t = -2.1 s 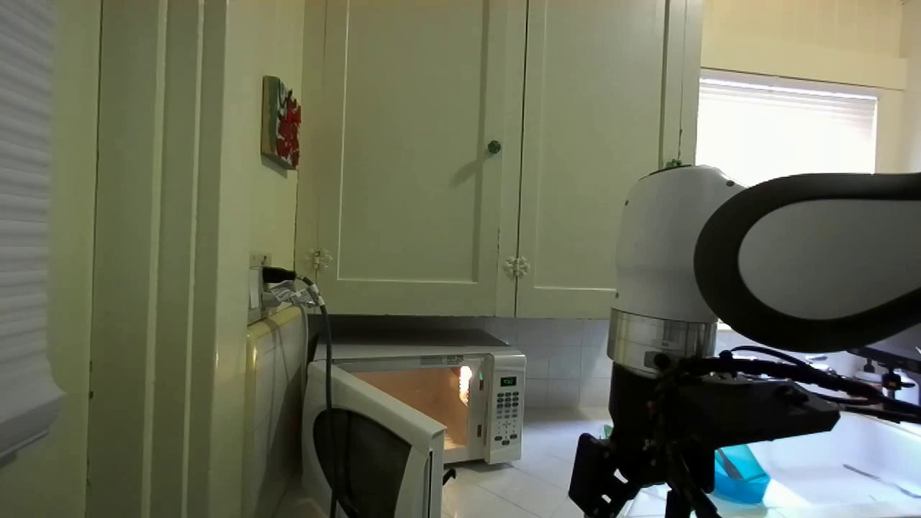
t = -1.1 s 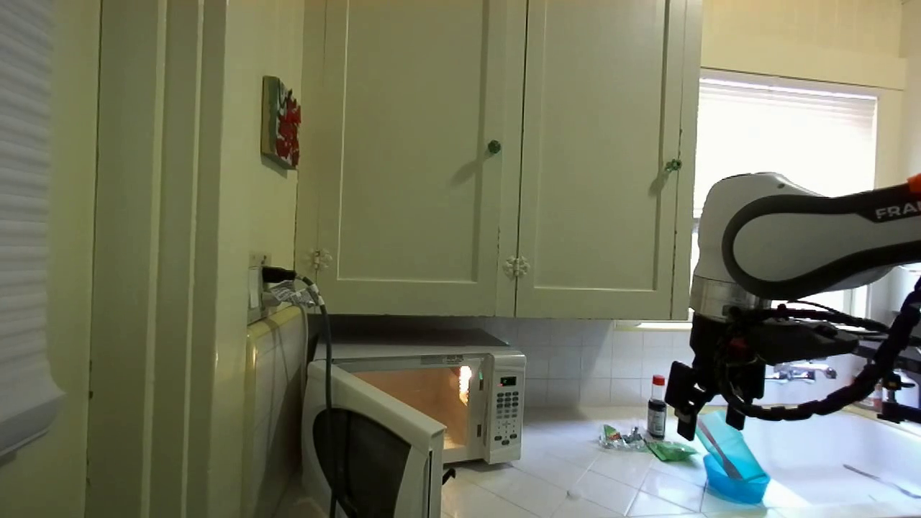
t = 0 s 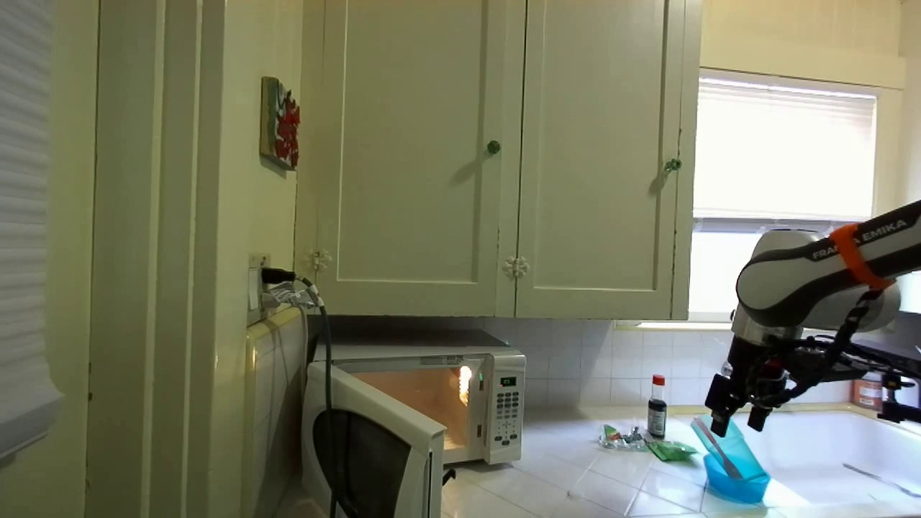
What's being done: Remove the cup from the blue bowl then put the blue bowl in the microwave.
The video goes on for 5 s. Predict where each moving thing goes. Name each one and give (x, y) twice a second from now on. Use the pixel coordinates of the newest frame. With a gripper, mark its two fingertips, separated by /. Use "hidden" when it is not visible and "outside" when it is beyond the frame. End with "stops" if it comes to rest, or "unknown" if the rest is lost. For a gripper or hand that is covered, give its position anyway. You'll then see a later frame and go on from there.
gripper: (754, 429)/(720, 435) (767, 421)/(731, 425) (765, 417)/(730, 422) (776, 423)/(737, 425) (783, 431)/(747, 434) (767, 426)/(737, 436) (776, 440)/(744, 448) (776, 450)/(744, 459) (762, 454)/(730, 463) (752, 461)/(727, 469) (751, 451)/(726, 459)

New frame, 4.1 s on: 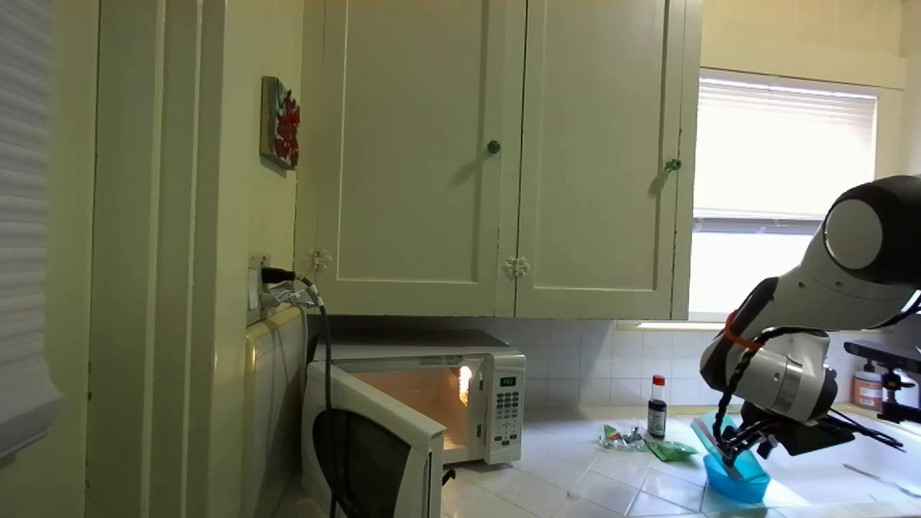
teal plastic cup: (728, 448) (727, 439) (727, 430) (695, 392) (640, 386) (630, 375) (624, 361) (621, 394) hidden hidden hidden
gripper: (761, 455)/(729, 464) (752, 461)/(727, 469) (750, 446)/(726, 454) (716, 408)/(691, 413) (656, 402)/(632, 407) (649, 391)/(622, 396) (642, 380)/(613, 382) (635, 391)/(605, 392) (645, 441)/(614, 443) (637, 443)/(608, 444) (636, 443)/(606, 443)

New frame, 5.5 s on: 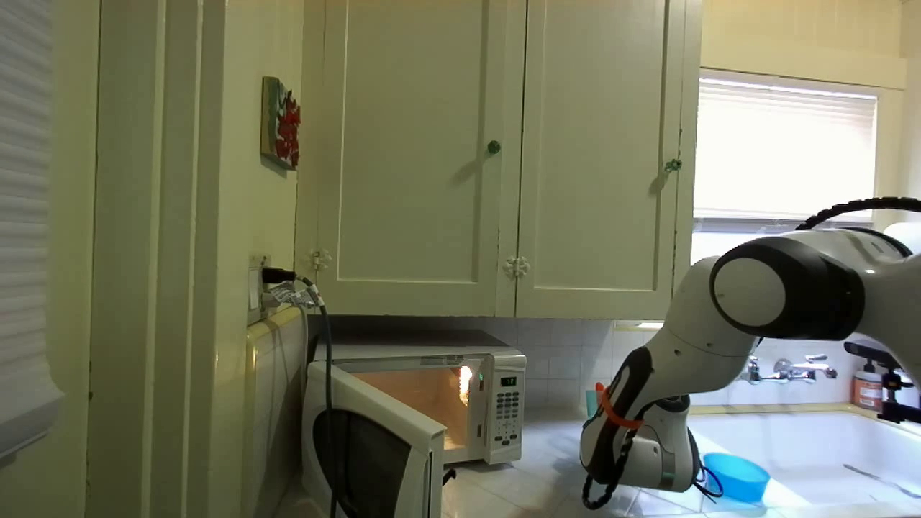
gripper: (620, 437)/(592, 437) (609, 437)/(581, 436) (606, 434)/(579, 433) (608, 438)/(574, 437) (625, 440)/(589, 439) (639, 437)/(604, 443) (685, 442)/(655, 458) (748, 437)/(732, 465) (729, 442)/(715, 469) (724, 460)/(707, 485) (734, 462)/(710, 481)

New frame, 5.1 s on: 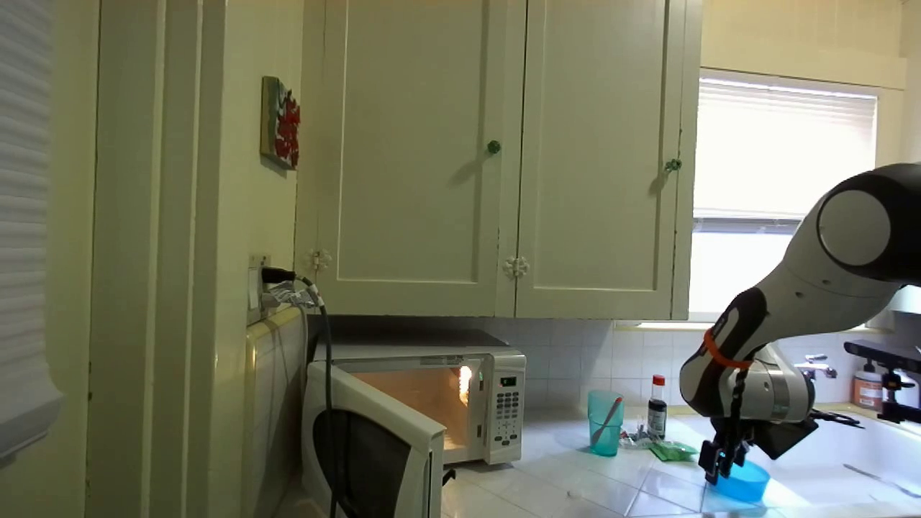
blue bowl: (735, 478) (735, 478) (706, 476) (676, 475) (616, 459) (555, 466) (551, 460) (488, 445) (449, 437) (425, 427) (412, 416)
gripper: (736, 464)/(713, 482) (731, 479)/(720, 486) (713, 482)/(712, 483) (673, 489)/(673, 490) (620, 477)/(620, 479) (563, 487)/(564, 489) (559, 482)/(560, 484) (494, 466)/(495, 467) (465, 456)/(466, 457) (439, 446)/(440, 447) (434, 434)/(434, 435)

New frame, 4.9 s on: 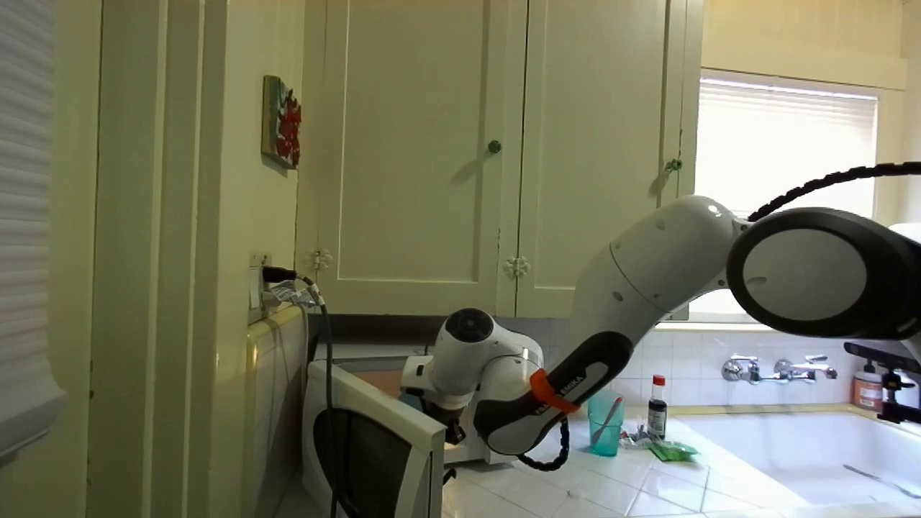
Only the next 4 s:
blue bowl: (414, 419) (407, 410) (400, 410) (396, 417) hidden hidden hidden hidden hidden
gripper: (434, 433)/(435, 435) (429, 429)/(430, 431) (420, 430)/(421, 431) (412, 430)/(413, 431) (406, 428)/(411, 438) (402, 411)/(416, 442) (396, 404)/(412, 441) (458, 392)/(471, 429) (492, 432)/(512, 473)

